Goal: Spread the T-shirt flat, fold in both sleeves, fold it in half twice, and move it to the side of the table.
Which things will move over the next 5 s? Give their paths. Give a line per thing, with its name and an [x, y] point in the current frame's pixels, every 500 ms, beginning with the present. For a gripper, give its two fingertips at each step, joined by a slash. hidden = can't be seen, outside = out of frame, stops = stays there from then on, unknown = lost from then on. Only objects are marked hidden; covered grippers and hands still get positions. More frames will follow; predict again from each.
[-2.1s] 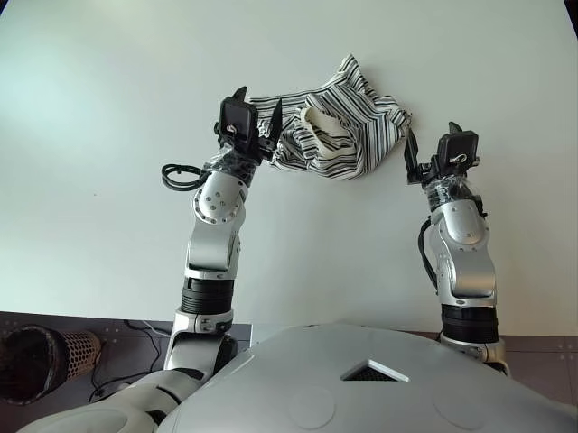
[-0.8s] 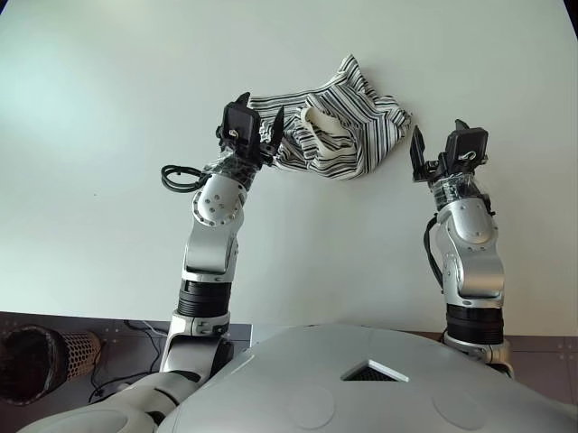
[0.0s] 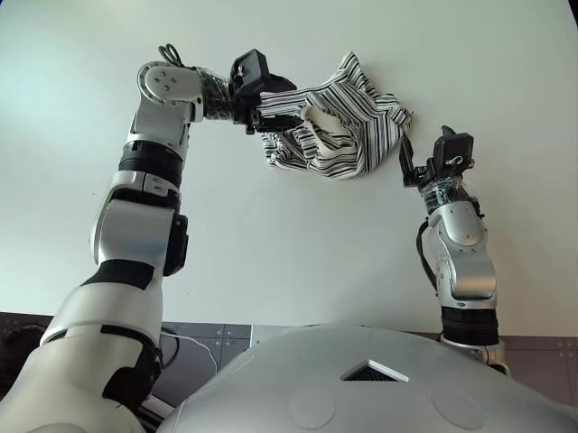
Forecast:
striped T-shirt: [332, 124] [332, 124] [332, 124] [332, 124] [332, 124] [327, 139] [322, 148] [325, 148] [328, 148] [335, 150] [346, 156]
left gripper: [297, 88]/[304, 121] [294, 95]/[299, 128] [296, 100]/[300, 128] [307, 111]/[310, 131] [312, 152]/[313, 161] [312, 217]/[313, 220] [307, 239]/[307, 242] [306, 241]/[306, 244] [304, 242]/[304, 245] stops
right gripper: [403, 132]/[443, 125] [396, 137]/[435, 129] [390, 142]/[428, 134] [396, 134]/[436, 124] [424, 105]/[470, 94] [387, 81]/[423, 44] [305, 160]/[308, 115] [302, 151]/[306, 110] [315, 121]/[325, 78] [327, 111]/[337, 67] [337, 128]/[340, 87]

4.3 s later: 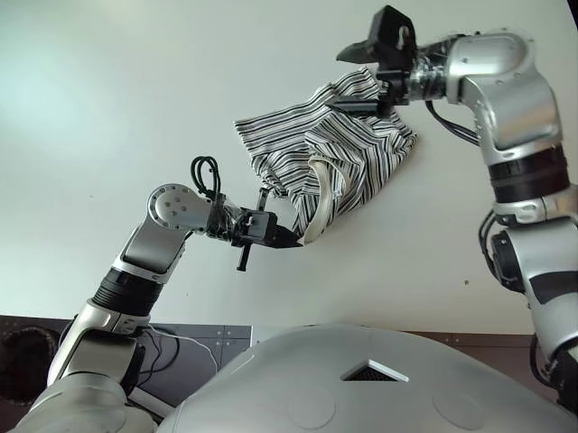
striped T-shirt: [331, 148] [341, 154] [352, 160] [363, 166] [362, 165] [360, 165] [360, 163] [361, 156] [368, 129] [359, 117] [368, 149]
left gripper: [303, 243]/[303, 245] [303, 245]/[303, 248] [303, 248]/[303, 251] [303, 251]/[303, 253] [304, 255]/[304, 257] [306, 259]/[306, 261] [308, 251]/[308, 254] [308, 200]/[307, 205] [284, 89]/[282, 100] outside [95, 32]/[94, 50]
right gripper: [323, 104]/[336, 59] [333, 121]/[339, 79] [343, 139]/[342, 99] [353, 156]/[345, 119] [349, 167]/[342, 138] [345, 177]/[339, 158] [344, 178]/[340, 167] [356, 139]/[355, 133] [467, 54]/[477, 39] outside outside

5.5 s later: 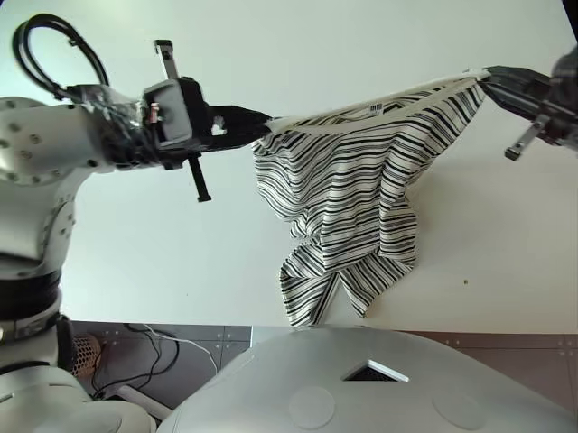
striped T-shirt: [354, 188] [350, 179] [347, 170] [344, 161] [344, 164] [342, 165] [334, 165] [315, 161] [294, 156] [294, 157] [312, 185]
left gripper: [274, 120]/[271, 130] [277, 77]/[280, 88] [281, 34]/[288, 45] [287, 3]/[294, 22] [269, 155]/[273, 170] [266, 144]/[272, 159] [254, 149]/[259, 162] [239, 149]/[243, 161] [240, 133]/[242, 147] [275, 106]/[277, 124] [281, 138]/[284, 155]
right gripper: [478, 82]/[482, 69] [456, 62]/[464, 50] [435, 42]/[446, 31] [424, 33]/[438, 23] [401, 201]/[409, 186] [404, 206]/[411, 190] [405, 196]/[413, 180] [400, 189]/[408, 175] [374, 203]/[379, 190] [326, 238]/[330, 226] [362, 273]/[364, 260]

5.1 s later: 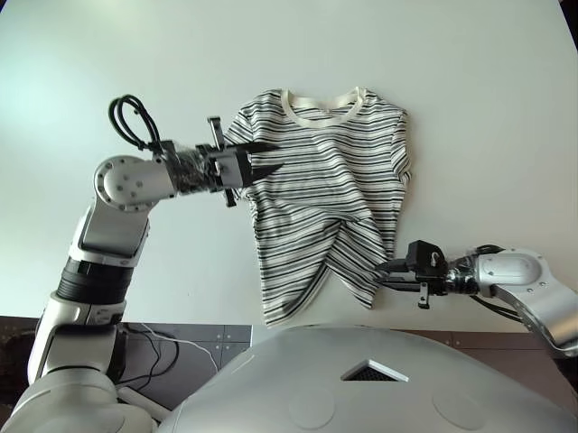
striped T-shirt: [317, 192] [318, 195] [319, 197] [321, 203] [321, 203] [321, 203] [321, 202] [321, 202] [317, 201] [317, 201] [310, 199]
left gripper: [281, 147]/[284, 164] [264, 242]/[265, 255] [242, 214]/[243, 227] [246, 226]/[246, 239] [295, 136]/[299, 153] [311, 143]/[314, 159] [317, 180]/[318, 195] [320, 209]/[319, 222] [312, 206]/[311, 217] [312, 206]/[312, 217] [302, 204]/[300, 215]
right gripper: [373, 281]/[375, 267] [380, 270]/[383, 257] [385, 286]/[387, 272] [399, 246]/[402, 231] [428, 201]/[441, 188] [429, 179]/[449, 163] [422, 162]/[448, 141] [416, 152]/[443, 128] [412, 163]/[426, 146] [410, 160]/[414, 152] [422, 165]/[427, 155]

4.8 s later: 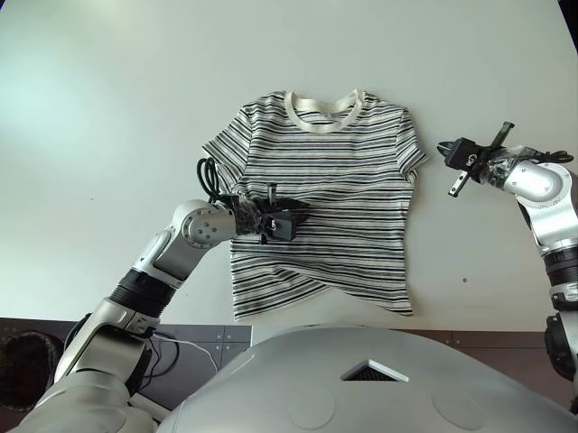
striped T-shirt: [318, 200] [299, 197] [295, 196] [292, 195] [296, 194] [307, 199] [316, 206] [321, 212] stops
left gripper: [311, 205]/[309, 216] [289, 203]/[288, 214] [284, 202]/[284, 213] [282, 201]/[281, 213] [283, 201]/[281, 213] [283, 209]/[281, 221] [286, 217]/[284, 229] [293, 222]/[292, 235] [295, 217]/[296, 230] [295, 217]/[296, 230] [324, 171]/[328, 188]
right gripper: [436, 149]/[439, 143] [402, 189]/[409, 174] [390, 174]/[409, 149] [383, 163]/[417, 113] [401, 152]/[452, 88] [419, 168]/[465, 105] [435, 195]/[465, 134] [444, 224]/[458, 169] [424, 221]/[426, 188] [453, 233]/[461, 204] [388, 170]/[397, 144]

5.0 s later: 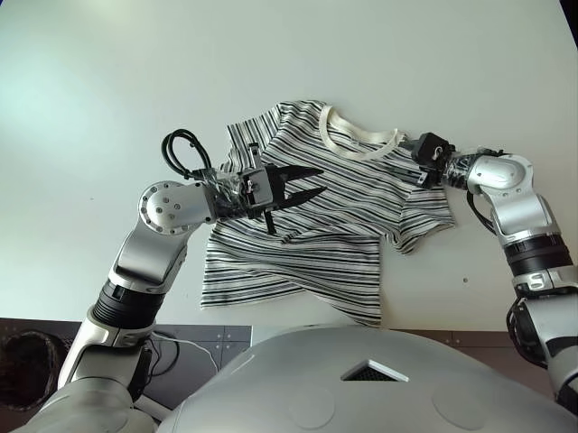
striped T-shirt: [320, 210] [359, 178] [358, 177] [359, 181] [359, 181] [367, 189] [371, 190] stops
left gripper: [324, 171]/[328, 188] [330, 180]/[331, 198] [275, 165]/[279, 181] [264, 259]/[266, 272] [270, 258]/[272, 272] [274, 179]/[278, 193] [232, 124]/[238, 127] [258, 120]/[264, 125] [263, 119]/[267, 124] [274, 112]/[277, 117] [304, 88]/[307, 93]
right gripper: [388, 170]/[397, 144] [416, 90]/[434, 48] [393, 240]/[397, 210] [390, 319]/[393, 289] [393, 294]/[400, 268] [427, 300]/[429, 272] [491, 182]/[505, 158] [494, 162]/[514, 146] [488, 160]/[509, 144] [478, 164]/[501, 147] [458, 184]/[480, 167]

